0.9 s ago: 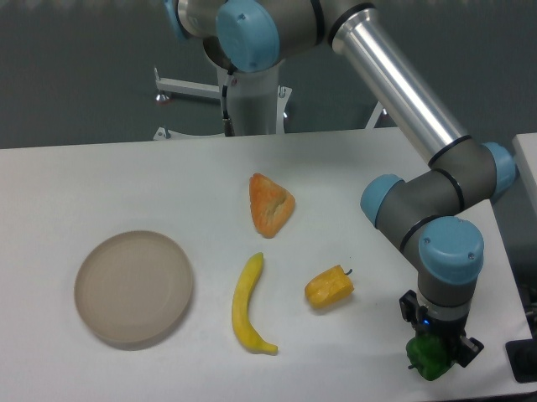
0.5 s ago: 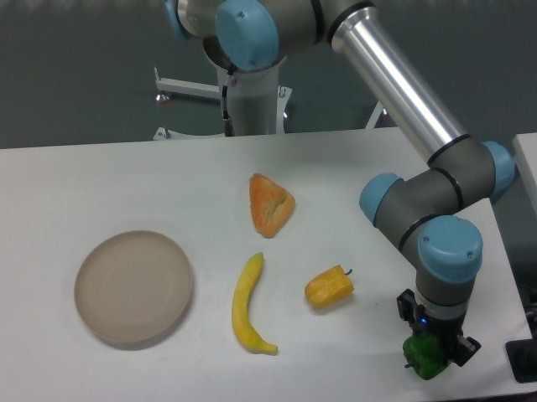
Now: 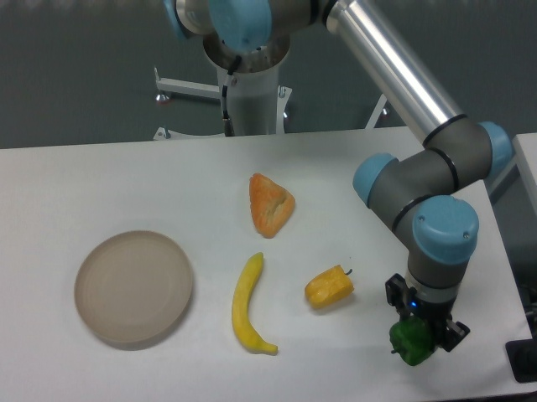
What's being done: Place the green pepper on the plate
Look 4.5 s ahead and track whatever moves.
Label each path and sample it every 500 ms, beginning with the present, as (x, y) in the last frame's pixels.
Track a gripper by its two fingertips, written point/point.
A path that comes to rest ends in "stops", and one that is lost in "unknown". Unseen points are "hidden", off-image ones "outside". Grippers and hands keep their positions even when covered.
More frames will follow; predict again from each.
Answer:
green pepper: (414, 341) (339, 332) (211, 310) (153, 288) (146, 279) (141, 276) stops
gripper: (432, 344)/(413, 329) (355, 336)/(336, 321) (224, 310)/(205, 298) (165, 287)/(147, 277) (157, 275)/(140, 267) (154, 271)/(136, 264) (150, 273)/(132, 267) (149, 275)/(131, 268) (156, 276)/(121, 263) (171, 274)/(129, 258)

